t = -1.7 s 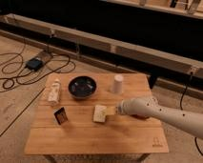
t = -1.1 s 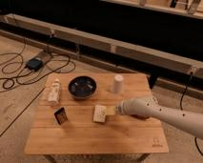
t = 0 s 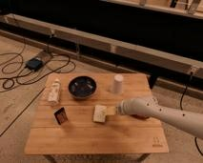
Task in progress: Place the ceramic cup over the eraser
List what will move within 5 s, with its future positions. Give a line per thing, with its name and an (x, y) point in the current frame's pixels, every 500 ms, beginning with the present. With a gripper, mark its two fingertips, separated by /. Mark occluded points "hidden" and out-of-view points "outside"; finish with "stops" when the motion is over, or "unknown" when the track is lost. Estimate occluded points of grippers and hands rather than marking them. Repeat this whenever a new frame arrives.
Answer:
robot's right gripper: (103, 113)/(118, 108) (103, 113)/(118, 108) (103, 113)/(118, 108) (103, 113)/(118, 108) (103, 110)/(118, 103) (103, 99)/(118, 89) (107, 90)/(121, 79) (108, 85)/(122, 74) (111, 85)/(124, 75) (110, 86)/(121, 77) (115, 82)/(118, 80)

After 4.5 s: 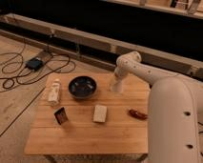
white ceramic cup: (118, 84) (118, 84) (116, 85) (109, 89) (100, 95) (87, 101) (74, 106) (68, 110) (65, 111) (63, 112) (62, 112)
robot's right gripper: (110, 86)/(121, 77) (115, 82)/(118, 80) (114, 80)/(115, 79) (106, 84)/(107, 83) (97, 90)/(98, 89) (83, 95)/(84, 94) (68, 101)/(69, 99) (61, 105)/(61, 103) (58, 105)/(58, 103) (57, 107)/(57, 105) (54, 108)/(54, 107)

